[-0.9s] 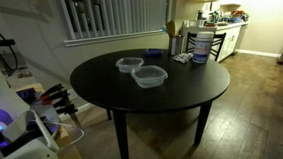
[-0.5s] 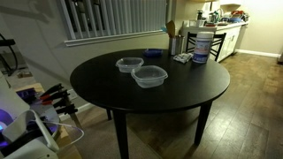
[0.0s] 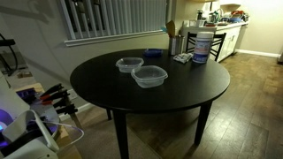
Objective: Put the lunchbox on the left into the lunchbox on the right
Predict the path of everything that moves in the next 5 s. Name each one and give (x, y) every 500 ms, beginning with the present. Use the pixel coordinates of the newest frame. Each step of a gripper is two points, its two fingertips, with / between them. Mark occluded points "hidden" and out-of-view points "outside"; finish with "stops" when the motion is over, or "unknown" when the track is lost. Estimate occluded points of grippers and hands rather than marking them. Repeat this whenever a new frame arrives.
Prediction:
clear plastic lunchbox: (130, 65) (130, 65) (130, 65) (130, 65) (130, 65) (130, 65) (130, 65) (130, 65) (130, 65) (134, 64) (137, 62)
gripper: (96, 4)/(83, 12) (98, 8)/(87, 15) (114, 28)/(104, 32) (126, 39)/(116, 40) (127, 40)/(117, 40) (130, 47)/(122, 46) (138, 56)/(132, 53) (142, 62)/(137, 59) (145, 66)/(140, 64) (144, 68)/(141, 67) (142, 65)/(141, 65)

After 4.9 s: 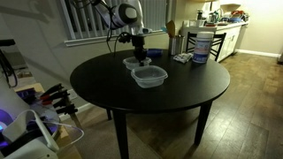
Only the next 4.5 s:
clear plastic lunchbox: (137, 63) (138, 57) (139, 51) (141, 45) (143, 52) (145, 59) (148, 60) (150, 68) (151, 75) (151, 76)
gripper: (142, 67)/(141, 66) (139, 56)/(138, 56) (134, 46)/(133, 46) (140, 40)/(140, 40) (141, 48)/(141, 48) (143, 55)/(142, 55) (147, 55)/(147, 55) (148, 57)/(147, 56) (148, 56)/(146, 55) (148, 53)/(145, 52)

